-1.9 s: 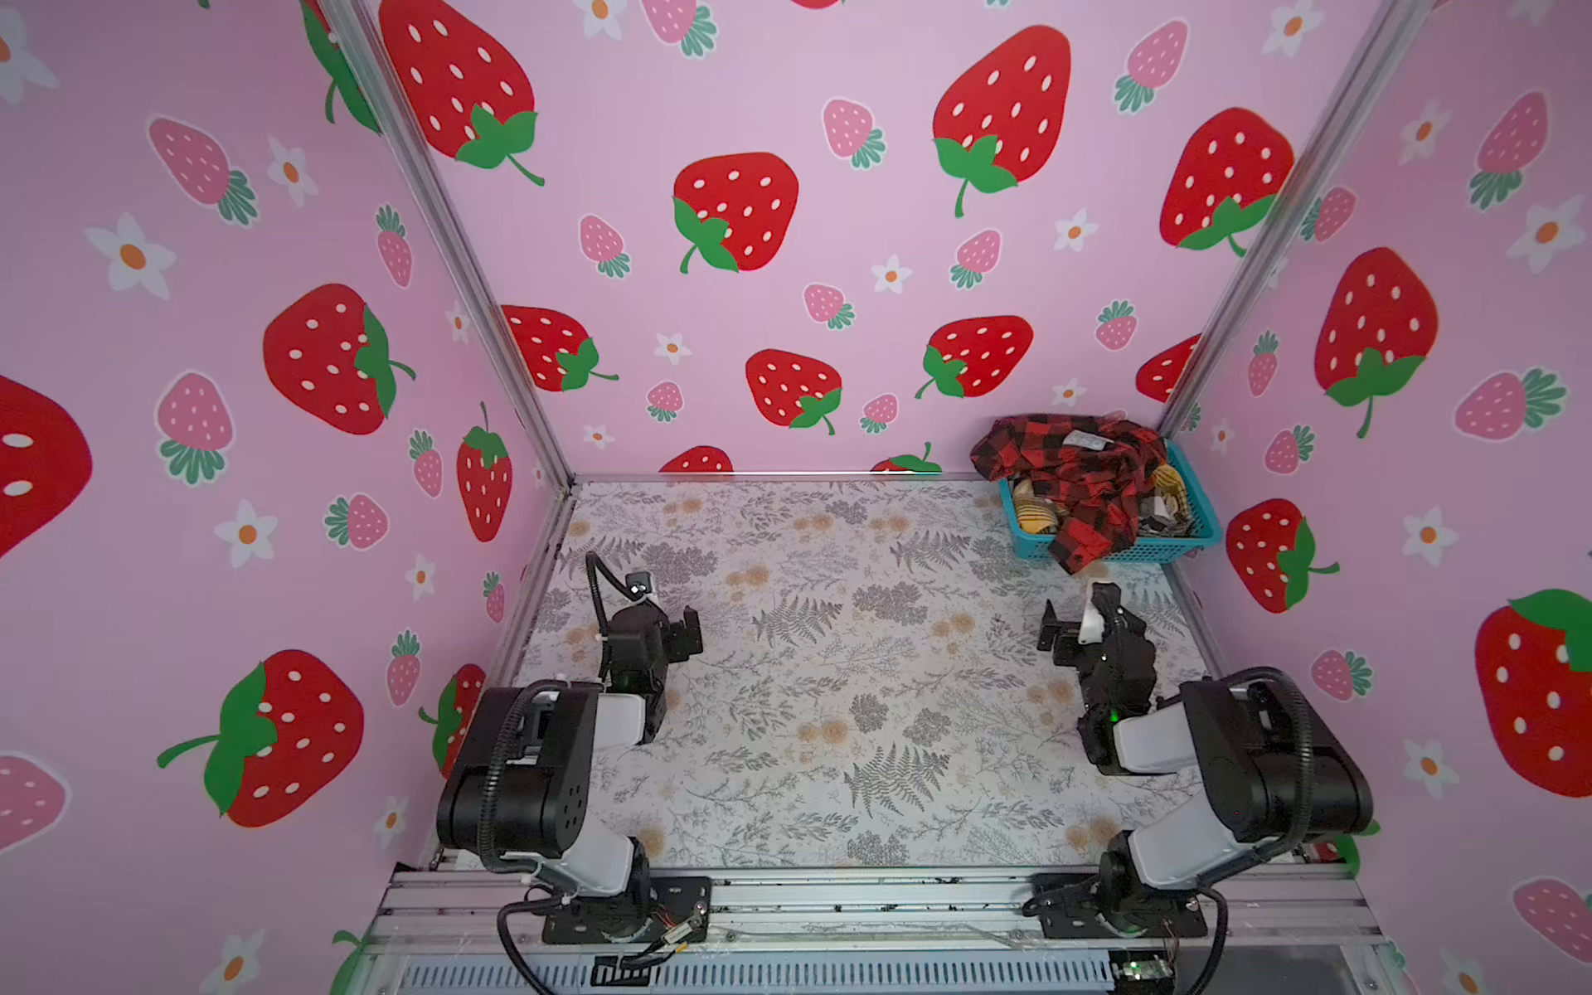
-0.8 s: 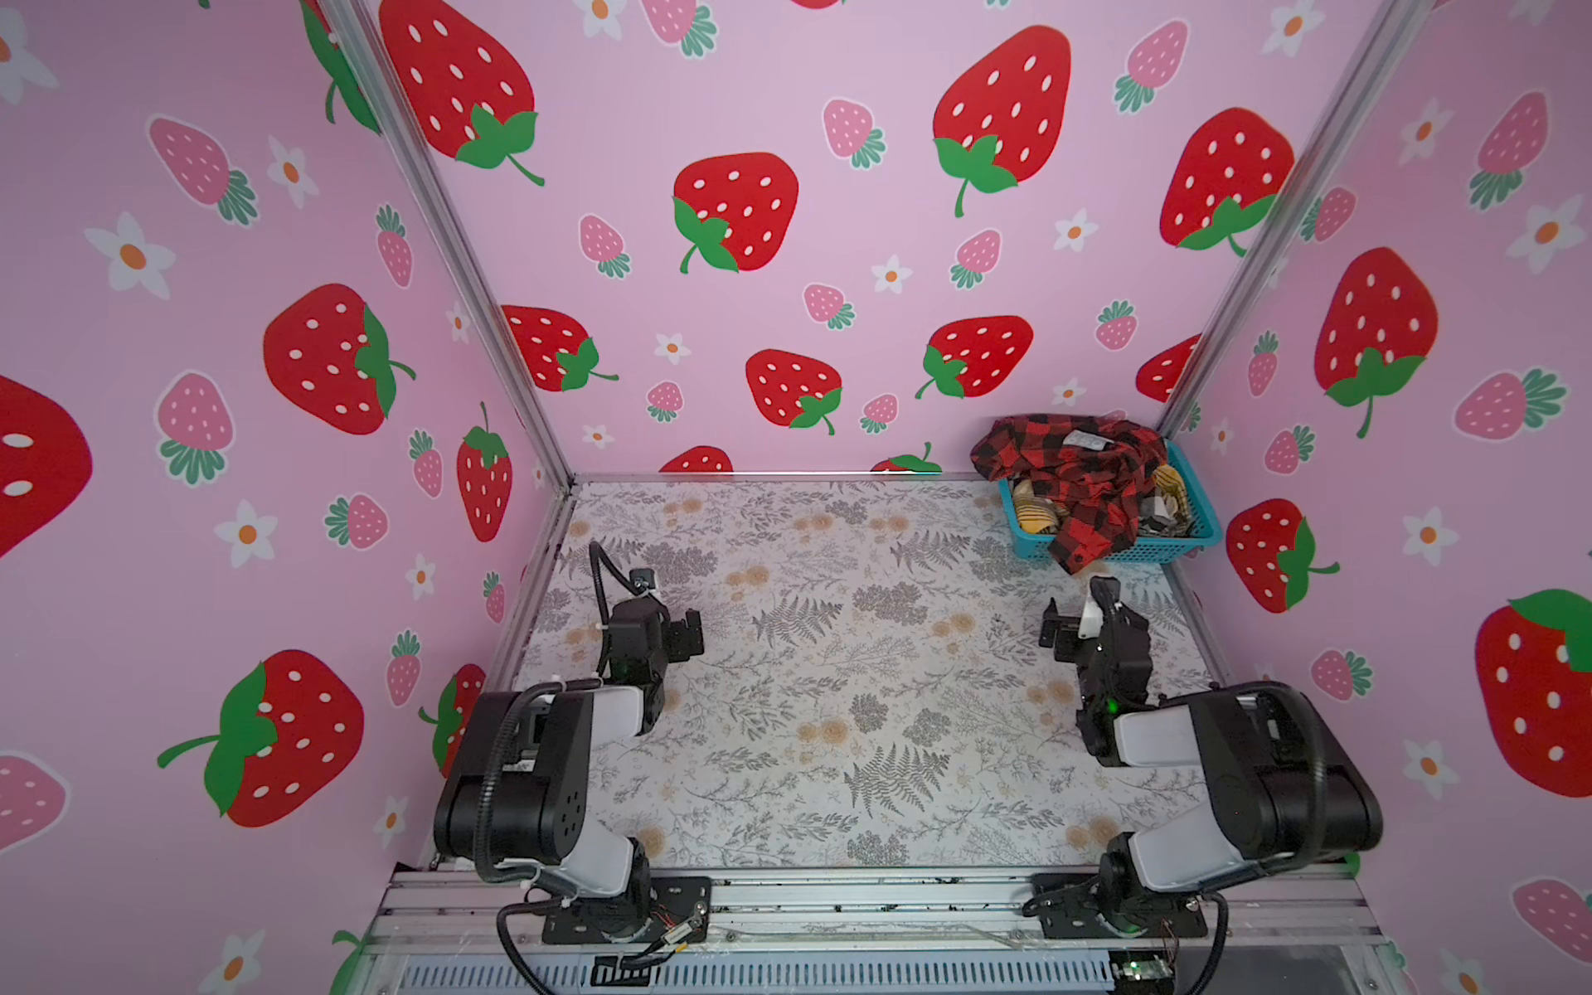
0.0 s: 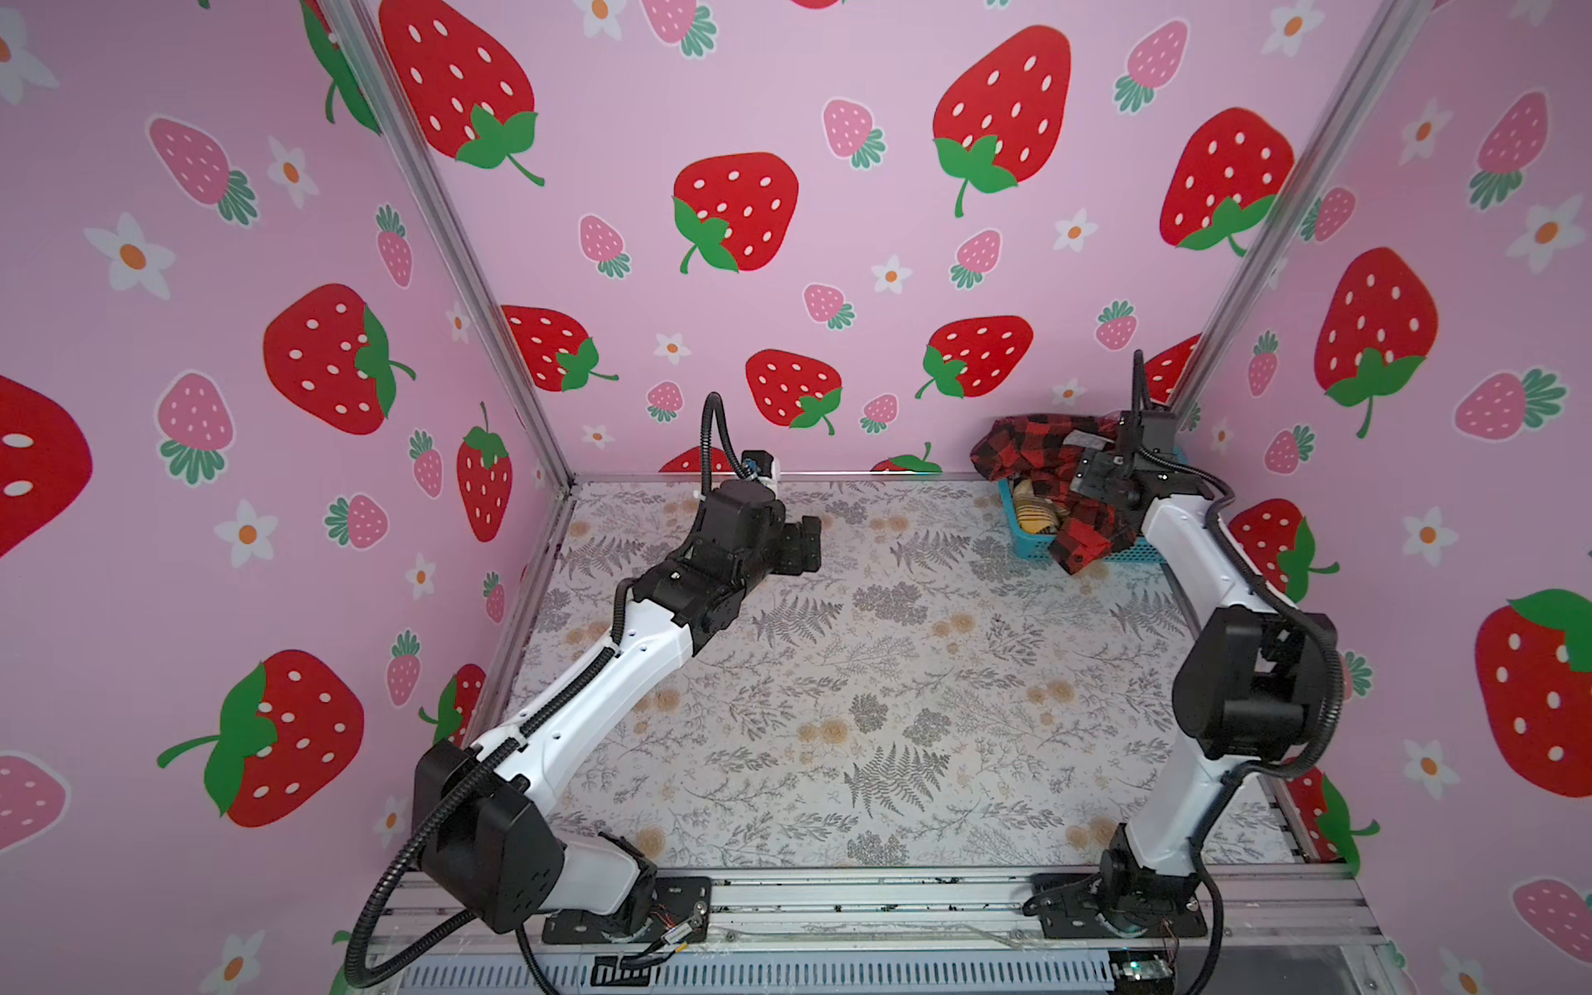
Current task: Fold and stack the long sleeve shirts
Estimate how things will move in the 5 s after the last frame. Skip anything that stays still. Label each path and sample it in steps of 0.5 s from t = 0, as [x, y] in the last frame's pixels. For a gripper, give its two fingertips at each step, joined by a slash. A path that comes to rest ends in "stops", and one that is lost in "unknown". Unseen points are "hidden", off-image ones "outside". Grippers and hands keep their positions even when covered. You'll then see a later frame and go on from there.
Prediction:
red and black plaid shirt: [1075, 475] [1075, 475] [1034, 476] [828, 465] [790, 563] [766, 622] [766, 624] [766, 616] [743, 550] [743, 532] [761, 557]
robot's left gripper: [760, 519]/[817, 522] [757, 542]/[810, 545] [757, 536]/[808, 534] [707, 520]/[763, 509] [631, 622]/[696, 596] [725, 620]/[782, 600] [753, 623]/[792, 607] [752, 590]/[753, 590] [695, 411]/[695, 411] [710, 352]/[710, 352] [706, 479]/[744, 457]
robot's right gripper: [1090, 465]/[1141, 485] [1088, 474]/[1103, 480] [1072, 438]/[1073, 438] [876, 424]/[879, 423] [962, 619]/[1008, 616] [887, 595]/[921, 596] [872, 603]/[903, 601] [885, 596]/[917, 593] [860, 509]/[891, 486] [861, 493]/[893, 466] [847, 656]/[880, 647]

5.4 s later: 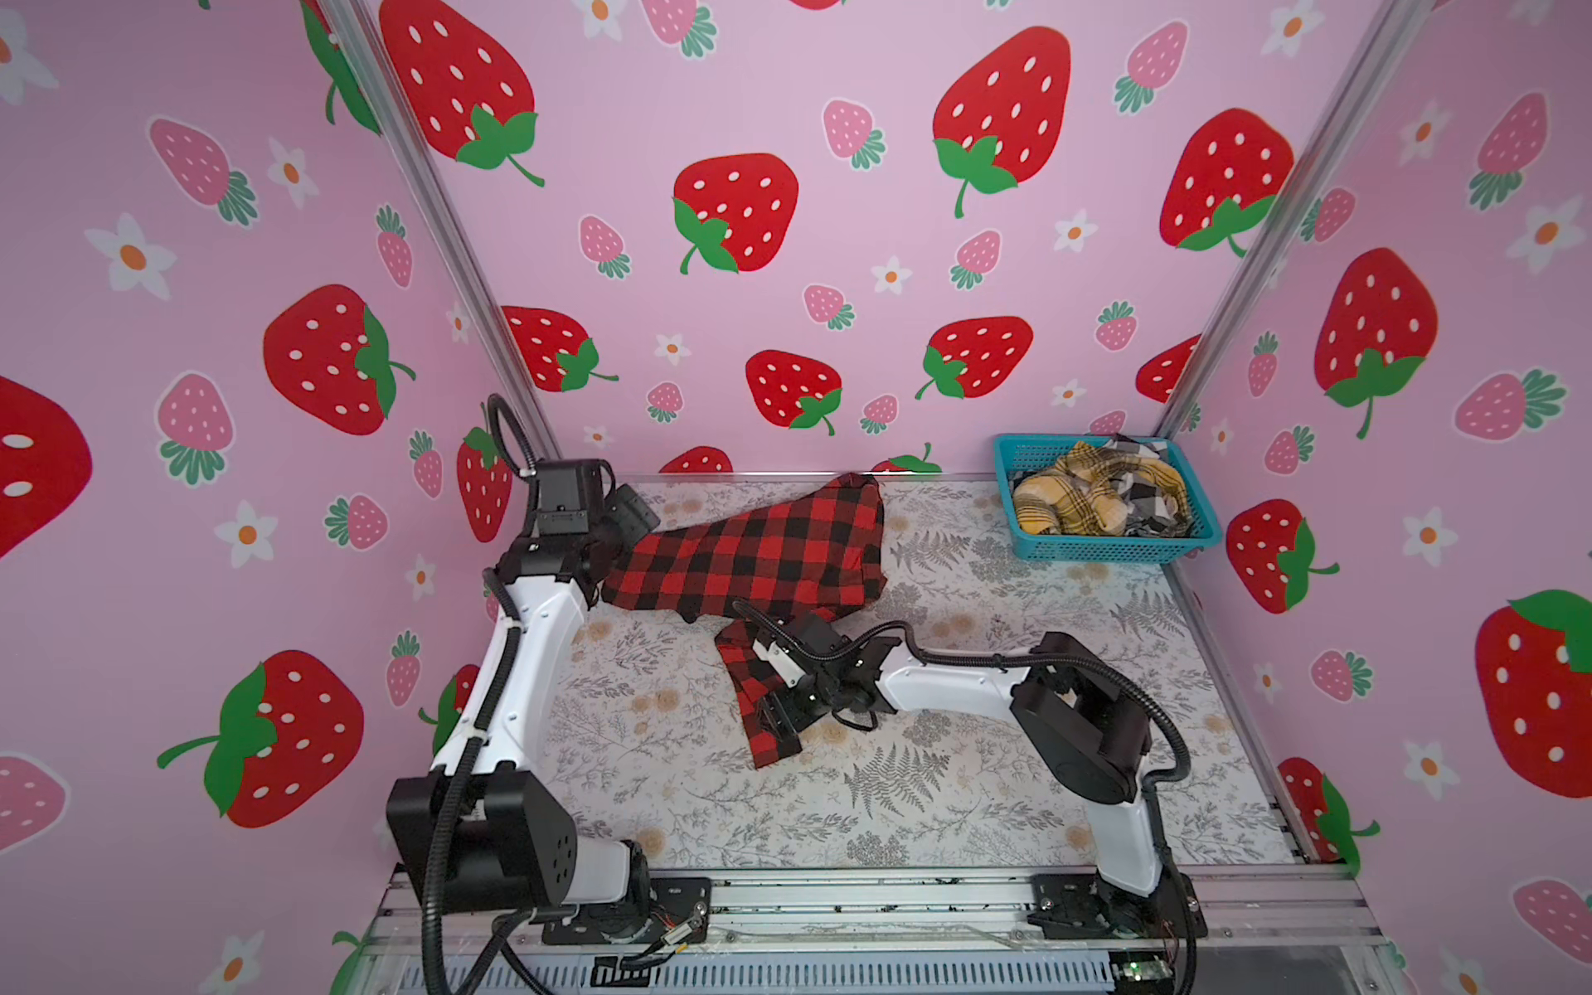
red and black plaid shirt: [776, 577] [802, 579] [818, 582] [808, 582] [799, 580] [801, 580] [794, 561] [781, 493] [843, 473] [833, 627] [821, 634]
robot's left gripper: [596, 544]/[639, 508] [594, 661]/[629, 616] [626, 676]/[655, 634] [644, 689]/[669, 648] [640, 694]/[663, 651] [648, 698]/[671, 653] [666, 666]/[670, 656] [617, 459]/[617, 459] [612, 454]/[612, 454] [669, 715]/[669, 715] [657, 710]/[657, 710]
robot's right gripper: [760, 718]/[791, 701] [903, 671]/[903, 671] [1060, 670]/[1060, 670] [925, 537]/[925, 537] [802, 543]/[846, 538] [906, 533]/[939, 542] [887, 583]/[903, 588] [908, 399]/[908, 399] [962, 383]/[963, 383] [971, 676]/[971, 676] [897, 666]/[940, 660]

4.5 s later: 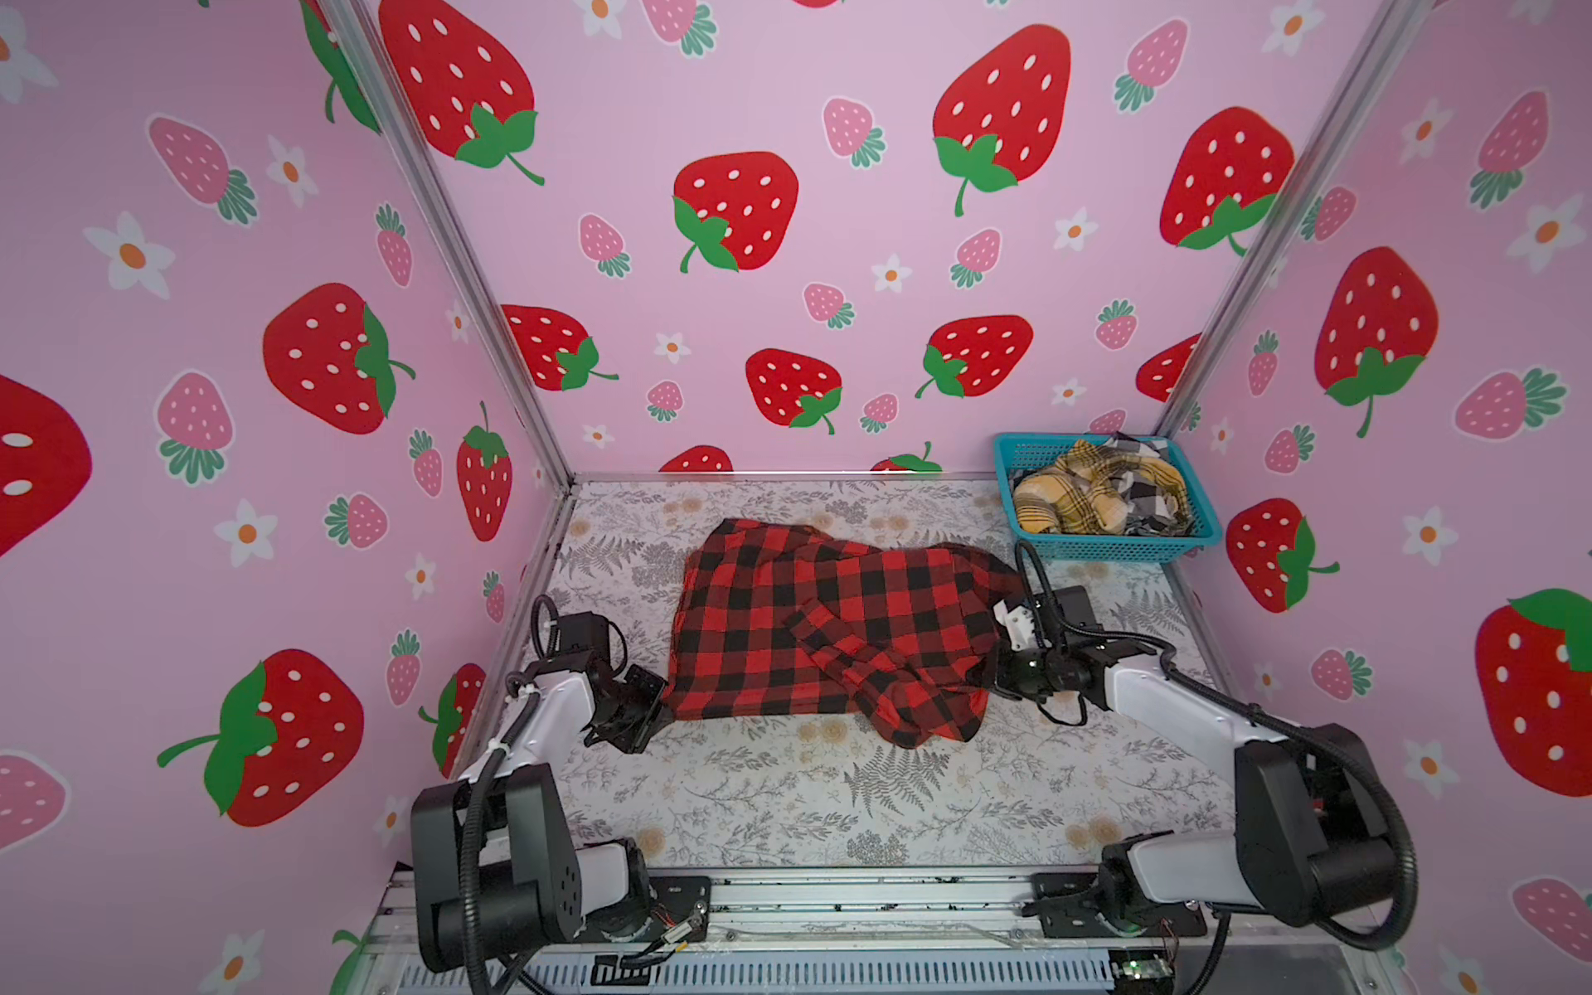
red and black plaid shirt: [833, 627] [821, 634] [821, 634] [816, 631] [805, 597] [785, 515] [765, 434] [777, 485] [796, 568] [816, 652] [820, 645]
robot's left gripper: [669, 715]/[669, 715] [657, 710]/[657, 710] [656, 707]/[656, 707] [656, 714]/[656, 714] [656, 710]/[656, 710] [658, 699]/[658, 699] [583, 432]/[583, 432] [607, 580]/[607, 580] [641, 765]/[660, 734] [619, 718]/[644, 687] [680, 665]/[686, 659]
robot's right gripper: [971, 676]/[971, 676] [897, 666]/[940, 660] [857, 704]/[865, 701] [805, 600]/[838, 589] [965, 663]/[1015, 674] [958, 669]/[962, 671] [939, 365]/[940, 365] [972, 510]/[972, 510] [992, 674]/[1031, 689] [959, 685]/[987, 690] [972, 652]/[997, 658]

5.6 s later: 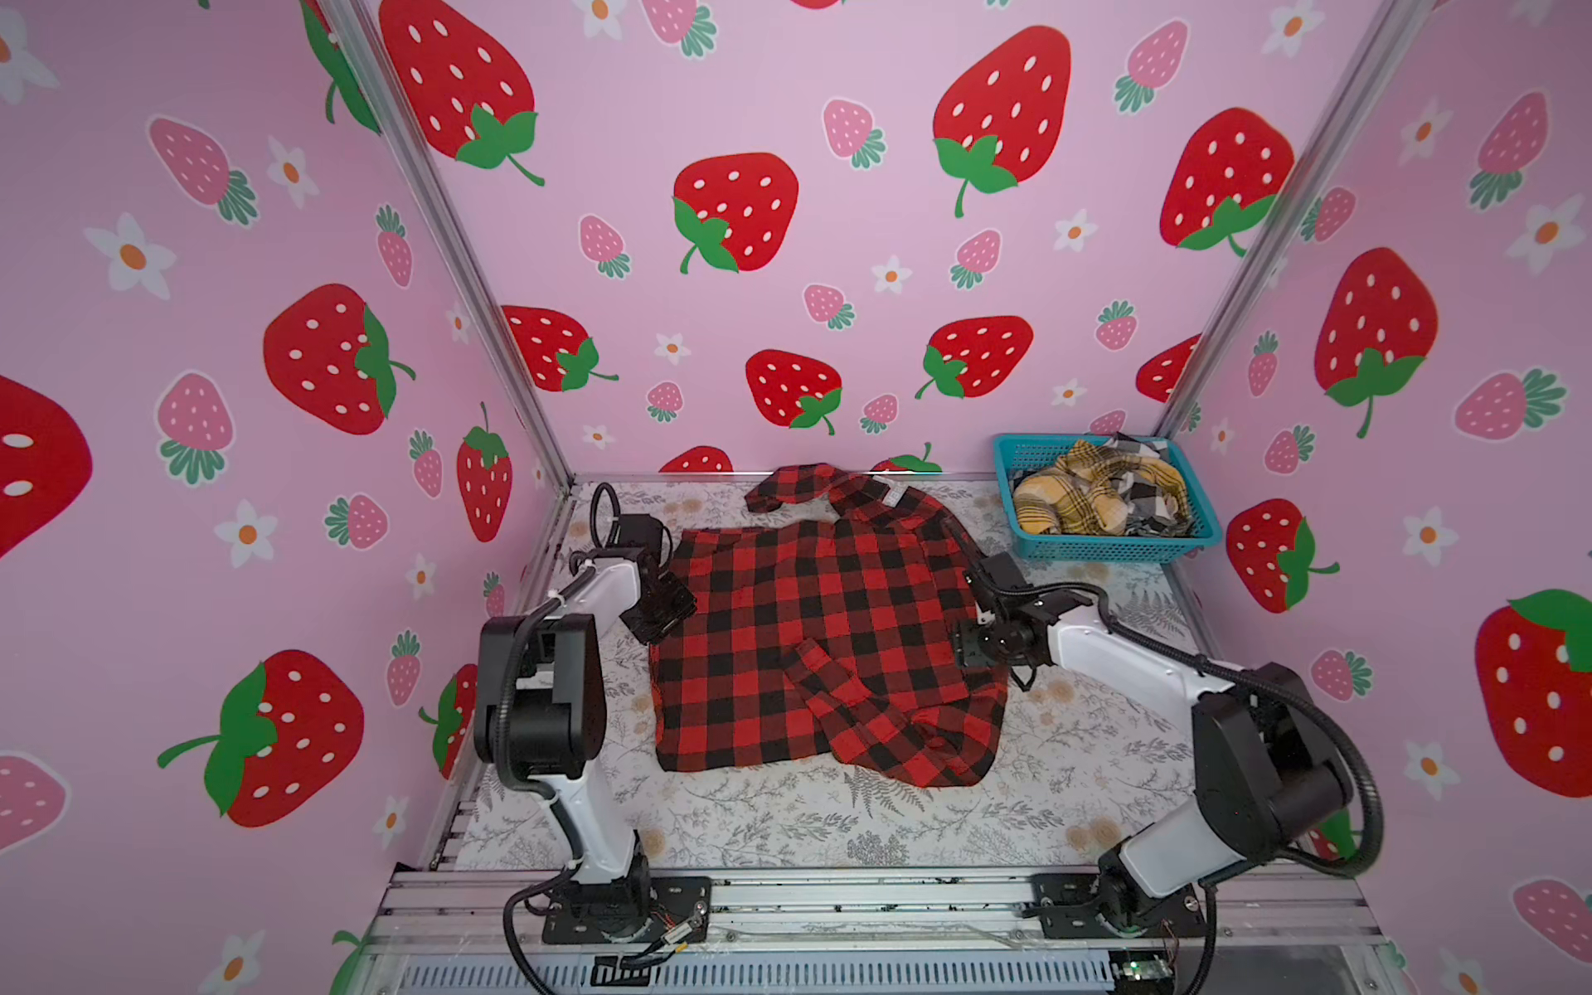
robot's left gripper: [668, 629]/[687, 613] [645, 710]/[676, 681] [653, 775]/[681, 742] [670, 770]/[671, 770] [660, 750]/[660, 750] [660, 746]/[660, 746] [661, 744]/[661, 744] [661, 747]/[661, 747] [661, 744]/[661, 744] [658, 741]/[658, 741] [659, 712]/[659, 712]
robot's right gripper: [954, 648]/[996, 648] [821, 682]/[860, 665] [836, 684]/[836, 684] [936, 633]/[937, 633] [1074, 617]/[1075, 617] [998, 628]/[998, 628] [814, 707]/[827, 700] [947, 666]/[992, 671] [967, 741]/[997, 748] [987, 740]/[987, 740] [989, 678]/[989, 678]

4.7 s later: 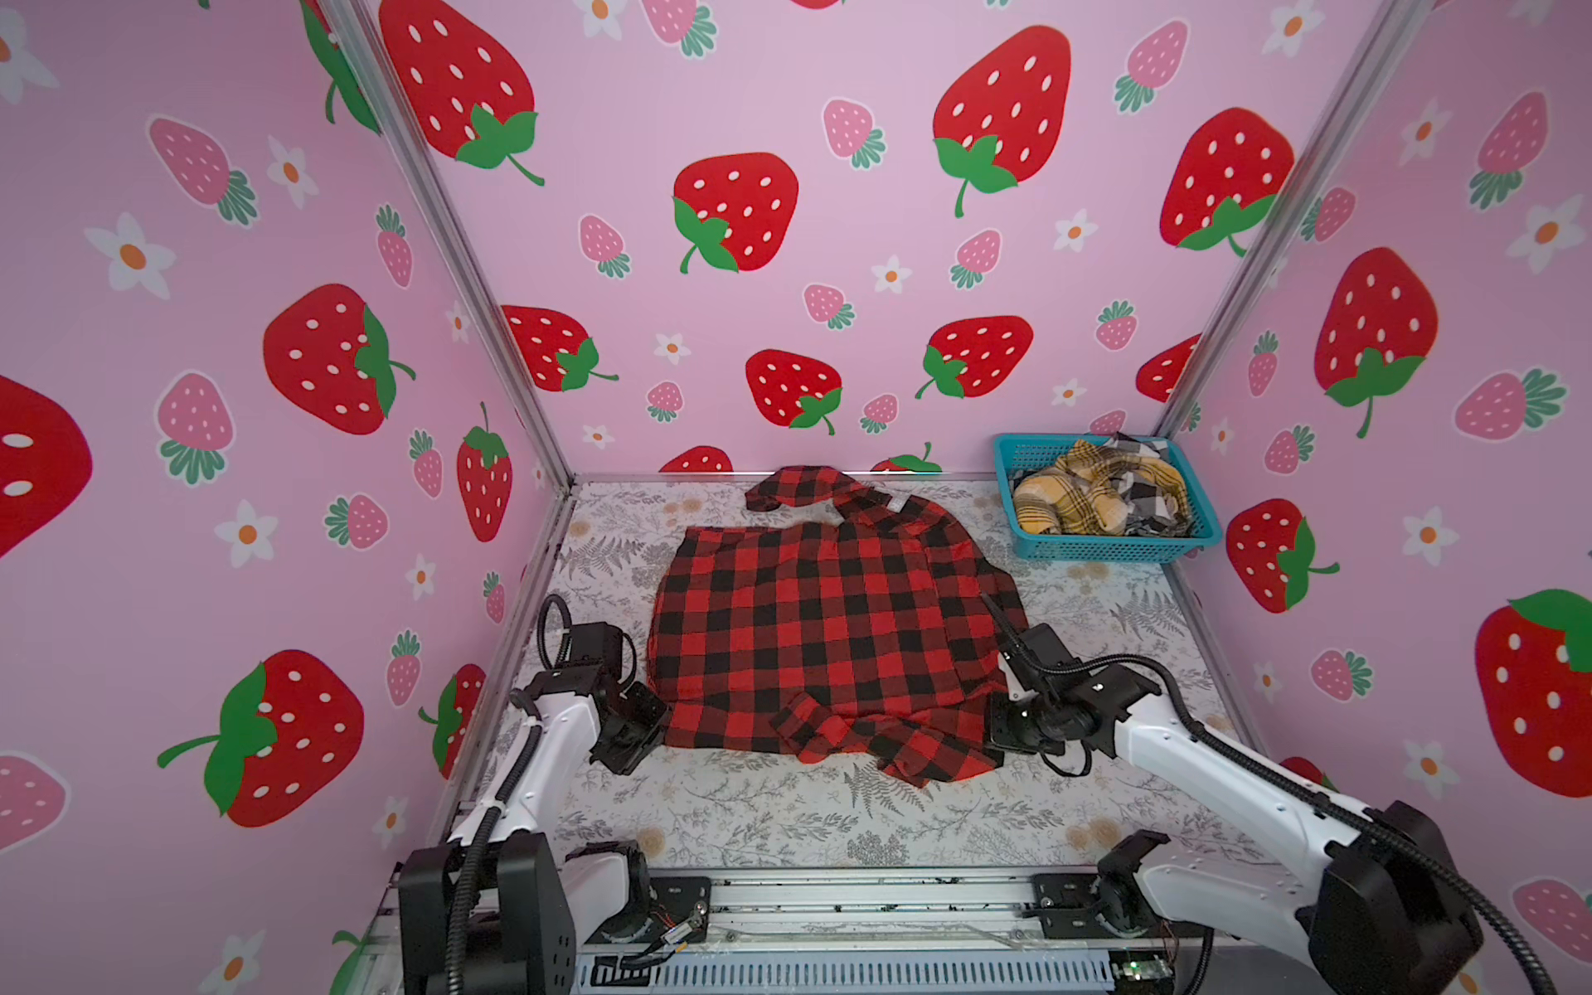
red and black plaid shirt: [828, 627] [827, 609] [827, 596] stops
robot's left gripper: [658, 738]/[658, 738] [660, 679]/[660, 679] [662, 652]/[662, 652] [649, 650]/[667, 621] [651, 671]/[671, 641] [673, 660]/[689, 639] [710, 659]/[711, 658] [712, 628]/[717, 621] [756, 565]/[776, 529] [781, 612]/[802, 568] [778, 631]/[800, 598]
robot's right gripper: [989, 732]/[989, 732] [977, 647]/[977, 647] [961, 616]/[962, 617] [929, 592]/[972, 598] [821, 649]/[858, 625] [830, 621]/[830, 621] [861, 501]/[861, 501] [883, 481]/[883, 481] [831, 587]/[831, 587] [816, 630]/[816, 630] [817, 645]/[817, 645]

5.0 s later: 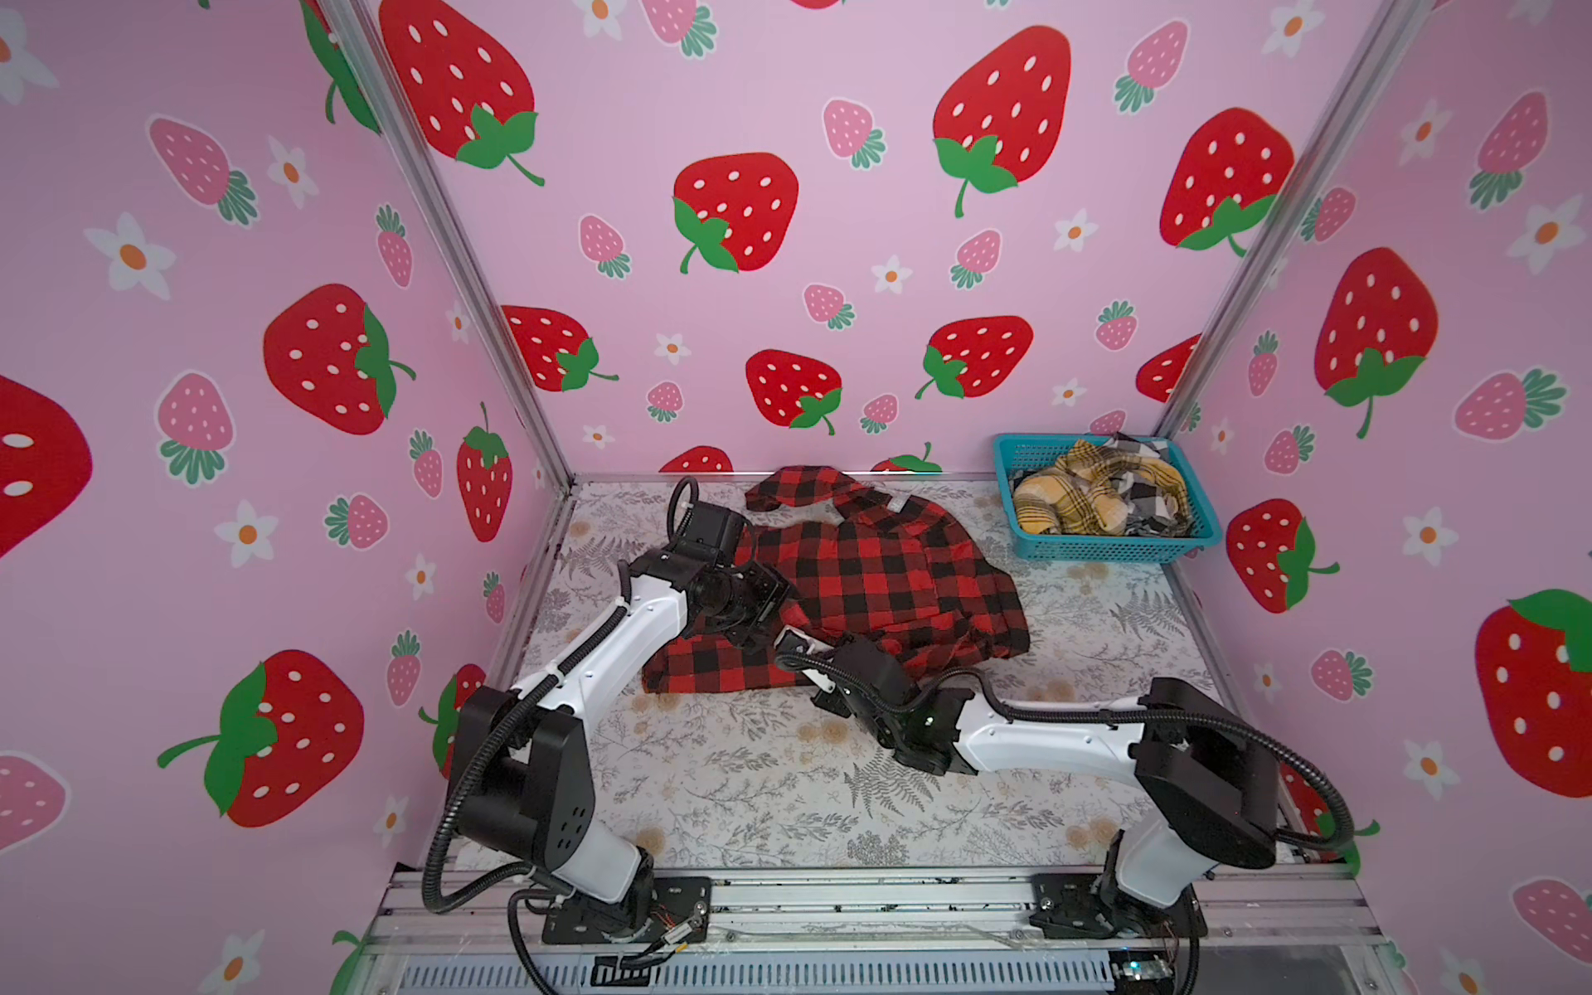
robot's left gripper: [778, 632]/[801, 596] [785, 637]/[803, 615] [794, 629]/[795, 627] [803, 483]/[804, 482] [803, 524]/[804, 523] [786, 546]/[787, 545] [753, 564]/[754, 563] [743, 578]/[744, 577] [706, 595]/[708, 593] [687, 583]/[689, 582] [681, 652]/[682, 650]
robot's right gripper: [816, 644]/[816, 644] [819, 640]/[819, 639] [818, 646]/[831, 631] [927, 537]/[983, 541] [935, 581]/[959, 619] [938, 589]/[953, 633] [950, 588]/[964, 621] [959, 617]/[959, 617] [957, 611]/[957, 611] [950, 613]/[950, 613] [943, 628]/[943, 628]

